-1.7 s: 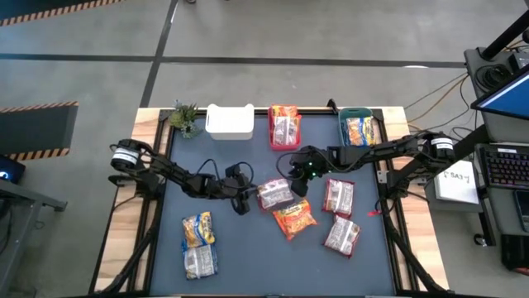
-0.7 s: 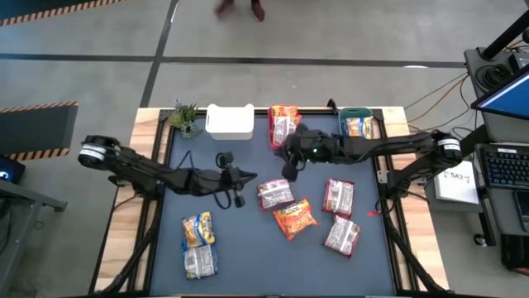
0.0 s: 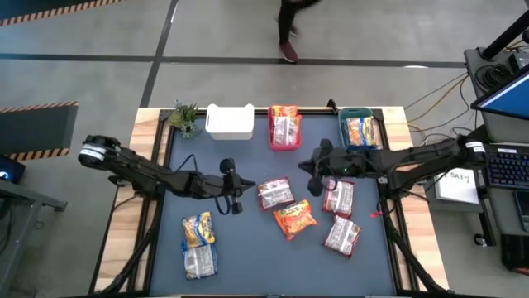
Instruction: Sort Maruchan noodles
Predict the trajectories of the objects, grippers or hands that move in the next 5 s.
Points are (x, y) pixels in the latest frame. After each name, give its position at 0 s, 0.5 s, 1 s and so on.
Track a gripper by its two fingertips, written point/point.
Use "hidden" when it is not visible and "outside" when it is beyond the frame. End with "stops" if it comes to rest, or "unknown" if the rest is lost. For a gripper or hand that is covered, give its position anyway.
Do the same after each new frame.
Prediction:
robot's left gripper: (255, 184)/(255, 184) (267, 188)/(267, 198) (258, 190)/(257, 201) (251, 193)/(251, 203) (257, 194)/(254, 206) (254, 199)/(251, 211) (252, 197)/(251, 208) (253, 198)/(252, 207) (255, 203)/(255, 203) (256, 201)/(256, 201) (263, 192)/(263, 192)
robot's right gripper: (297, 166)/(297, 166) (300, 183)/(300, 183) (290, 187)/(290, 187) (280, 190)/(280, 190) (277, 191)/(277, 191) (277, 191)/(277, 191) (277, 190)/(277, 190) (276, 190)/(276, 190) (275, 189)/(275, 189) (273, 181)/(273, 180) (279, 203)/(279, 191)

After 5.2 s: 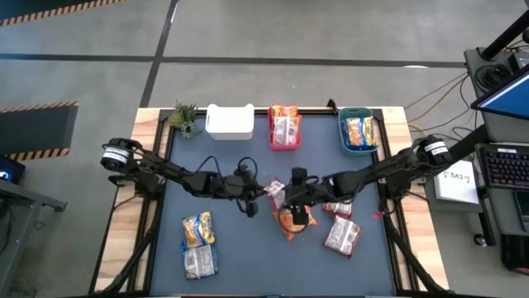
dark red noodle packet: (278, 194) (279, 192) (279, 190) (277, 189) (274, 188) (273, 187) (273, 186) stops
robot's left gripper: (268, 190)/(268, 190) (269, 188)/(269, 188) (270, 184)/(270, 184) (270, 184)/(270, 184) (268, 185)/(268, 186) (259, 181)/(261, 192) (269, 182)/(271, 193) (270, 186)/(271, 192) (271, 186)/(271, 190) (268, 180)/(268, 182) (267, 182)/(267, 184)
robot's right gripper: (282, 205)/(282, 191) (282, 204)/(284, 191) (288, 205)/(291, 193) (279, 198)/(283, 186) (278, 192)/(279, 189) (278, 189)/(278, 187) (278, 190)/(279, 188) (278, 193)/(279, 187) (281, 188)/(283, 177) (289, 172)/(292, 160) (287, 186)/(289, 175)

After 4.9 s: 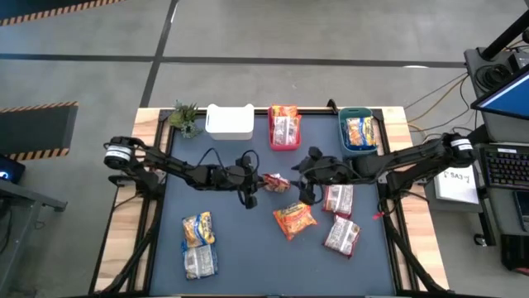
dark red noodle packet: (275, 183) (275, 183) (271, 183) (271, 183) (271, 183) (272, 180) (264, 160) (246, 122) (235, 104) (235, 111) (235, 114)
robot's left gripper: (267, 182)/(267, 184) (267, 182)/(267, 184) (265, 179)/(266, 186) (267, 176)/(268, 189) (273, 179)/(274, 190) (272, 181)/(273, 187) (264, 160)/(266, 166) (238, 116)/(243, 121) (232, 102)/(237, 105) (231, 111)/(236, 113) (232, 116)/(237, 117)
robot's right gripper: (289, 181)/(291, 170) (286, 190)/(289, 179) (279, 190)/(280, 185) (279, 189)/(280, 185) (279, 189)/(280, 185) (279, 189)/(280, 180) (290, 168)/(293, 157) (292, 162)/(295, 151) (292, 156)/(296, 145) (295, 154)/(298, 143) (296, 151)/(299, 141)

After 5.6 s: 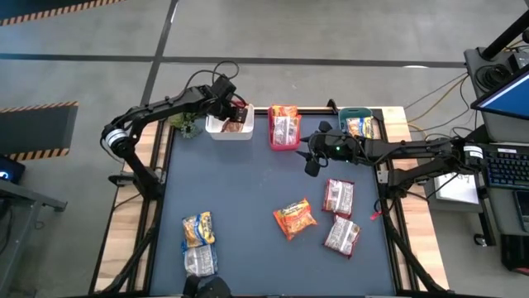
robot's left gripper: (232, 117)/(237, 118) (229, 116)/(237, 118) (228, 117)/(237, 120) (237, 113)/(238, 116) (239, 114)/(240, 115) (231, 116)/(231, 116) (238, 119)/(238, 119) (242, 118)/(242, 118) (263, 151)/(263, 151) (265, 167)/(265, 167) (267, 167)/(267, 167)
robot's right gripper: (296, 151)/(299, 141) (296, 151)/(299, 141) (296, 151)/(299, 141) (296, 151)/(299, 141) (296, 151)/(299, 141) (296, 151)/(299, 141) (296, 151)/(299, 141) (296, 151)/(299, 141) (294, 176)/(295, 167) (305, 200)/(305, 198) (300, 210)/(300, 210)

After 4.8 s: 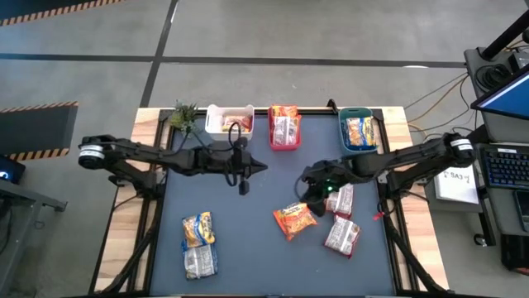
orange noodle packet: (294, 219) (294, 219) (289, 207) stops
robot's left gripper: (267, 167)/(267, 167) (267, 168)/(267, 168) (265, 169)/(265, 169) (267, 189)/(267, 189) (285, 198)/(285, 198) (278, 190)/(278, 190) (275, 182)/(275, 182) (282, 204)/(282, 204) (286, 206)/(286, 206) (281, 206)/(281, 206) (280, 206)/(280, 206)
robot's right gripper: (301, 202)/(301, 202) (306, 214)/(306, 214) (288, 185)/(288, 185) (302, 193)/(302, 193) (304, 196)/(304, 196) (302, 194)/(302, 194) (301, 191)/(301, 191) (303, 190)/(305, 187) (301, 191)/(306, 183) (293, 200)/(295, 192) (289, 205)/(291, 199)

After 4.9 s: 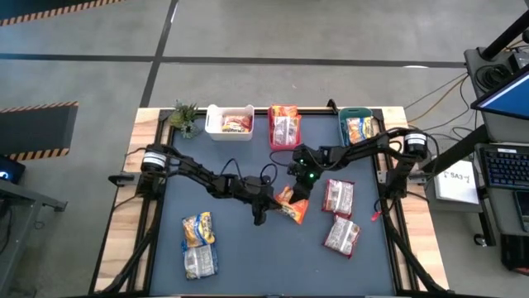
orange noodle packet: (291, 204) (291, 204) (293, 207) (283, 194) (277, 164) (278, 130) (281, 125) (283, 130) stops
robot's left gripper: (280, 206)/(280, 206) (280, 206)/(280, 206) (280, 206)/(280, 206) (274, 190)/(274, 190) (263, 166)/(263, 166) (259, 165)/(259, 165) (259, 163)/(259, 163) (259, 163)/(259, 163) (259, 163)/(259, 163) (263, 165)/(263, 165) (262, 165)/(262, 165)
robot's right gripper: (289, 204)/(291, 198) (289, 204)/(291, 199) (290, 204)/(290, 202) (285, 191)/(285, 188) (274, 166)/(274, 163) (280, 130)/(281, 126) (282, 126)/(283, 122) (283, 130)/(285, 124) (291, 129)/(295, 122) (298, 134)/(299, 130) (297, 136)/(297, 136)

